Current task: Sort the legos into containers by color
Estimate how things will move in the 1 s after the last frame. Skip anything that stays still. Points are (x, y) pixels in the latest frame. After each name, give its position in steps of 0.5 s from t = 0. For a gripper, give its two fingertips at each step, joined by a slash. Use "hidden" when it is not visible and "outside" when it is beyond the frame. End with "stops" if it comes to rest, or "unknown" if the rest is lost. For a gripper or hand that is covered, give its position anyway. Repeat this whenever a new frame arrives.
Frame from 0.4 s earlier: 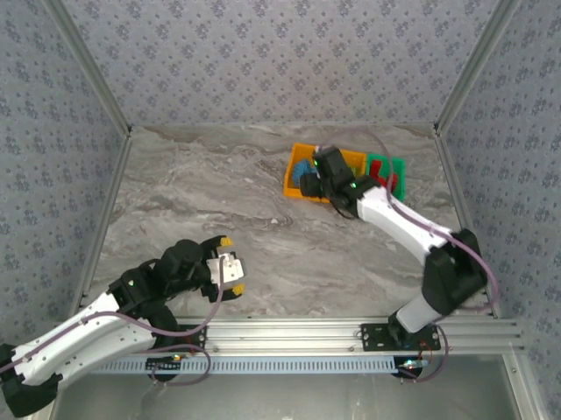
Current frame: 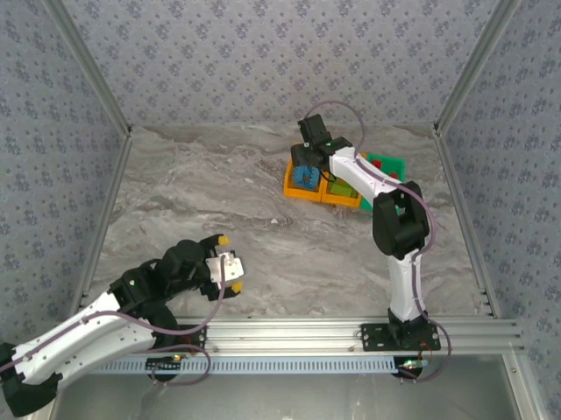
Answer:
robot's left gripper: (230, 245)/(240, 280) (212, 224)/(236, 254) (159, 222)/(194, 225)
robot's right gripper: (299, 155)/(318, 153) (314, 153)/(347, 149) (376, 215)/(409, 219)

